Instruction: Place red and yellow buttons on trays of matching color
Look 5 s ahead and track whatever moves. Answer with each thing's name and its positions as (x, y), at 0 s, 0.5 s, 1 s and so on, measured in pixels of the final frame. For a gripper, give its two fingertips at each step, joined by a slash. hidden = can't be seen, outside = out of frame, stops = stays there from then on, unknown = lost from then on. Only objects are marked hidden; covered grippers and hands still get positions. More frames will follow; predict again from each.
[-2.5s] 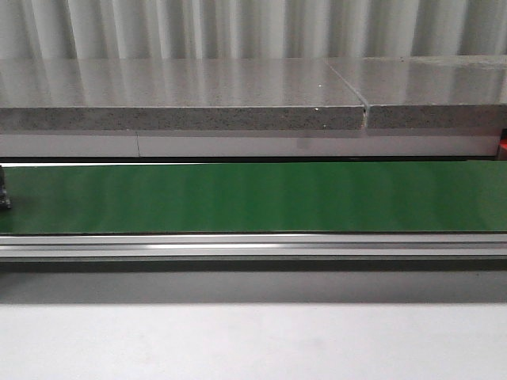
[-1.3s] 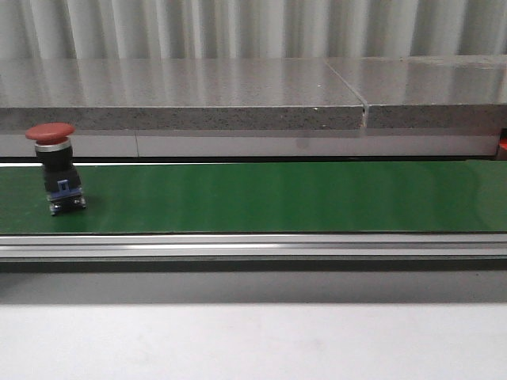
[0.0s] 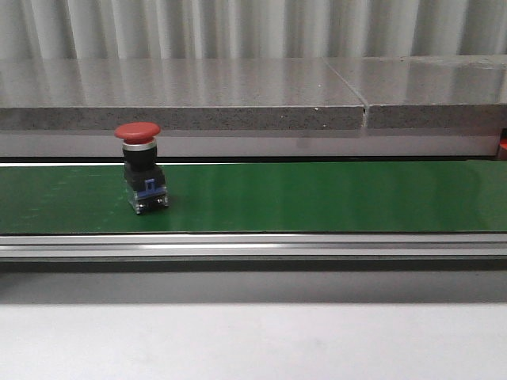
red mushroom push button: (143, 168) (175, 167) (208, 167) (238, 167) (268, 166) (299, 166) (331, 166) (364, 166) (397, 165) (430, 165) (458, 144)
yellow mushroom push button: hidden hidden hidden hidden hidden (0, 168) (6, 167) (27, 167) (58, 166) (89, 165) (121, 165)
robot's right gripper: outside outside outside outside outside outside outside outside outside (435, 150)/(490, 145) (443, 140)/(472, 138)

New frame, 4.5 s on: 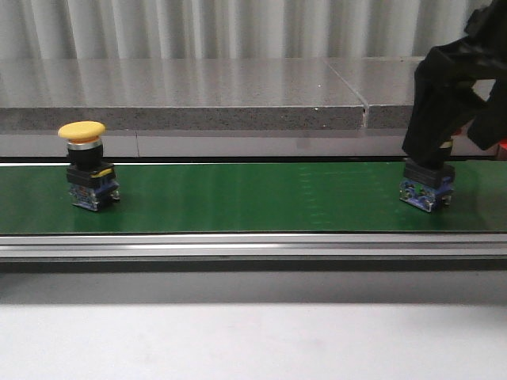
red mushroom push button: (430, 165) (458, 144) hidden hidden hidden hidden hidden hidden hidden hidden hidden
yellow mushroom push button: (89, 165) (121, 165) (154, 165) (186, 165) (218, 164) (250, 164) (283, 164) (317, 164) (351, 163) (385, 163) (418, 163)
robot's right gripper: (435, 150)/(490, 145) (443, 140)/(472, 138) outside outside outside outside outside outside outside outside (471, 152)/outside

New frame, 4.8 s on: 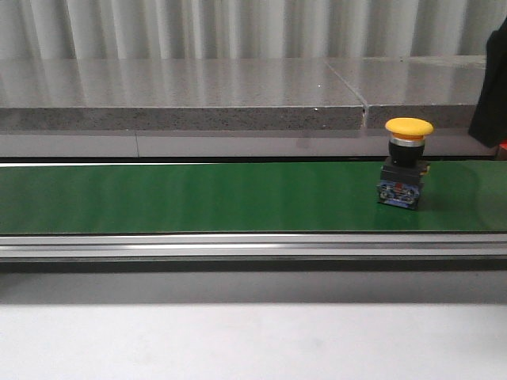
yellow mushroom push button: (405, 163) (437, 162) (459, 166) hidden hidden hidden hidden hidden hidden hidden hidden
robot's right gripper: (505, 133)/outside (439, 160)/(481, 152) (437, 165)/(463, 160) outside outside outside outside outside outside outside outside

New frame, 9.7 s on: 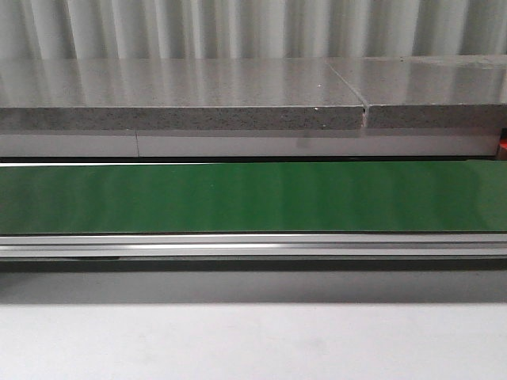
red mushroom push button: hidden hidden hidden hidden hidden hidden (5, 164) (25, 163) (55, 162) (85, 161) (120, 161)

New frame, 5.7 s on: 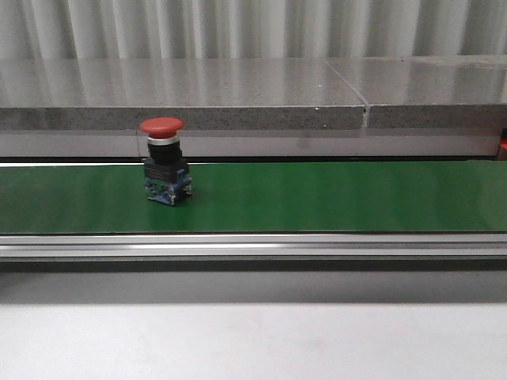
red mushroom push button: (166, 161) (197, 161) (228, 161) (261, 160) (292, 160) (325, 159) (357, 159) (388, 159) (419, 158) (451, 158) hidden
yellow mushroom push button: hidden hidden hidden hidden hidden hidden (27, 166) (56, 165) (87, 165) (117, 165) (149, 164)
robot's right gripper: outside outside outside outside outside outside outside outside outside (474, 139)/outside (462, 146)/(494, 144)

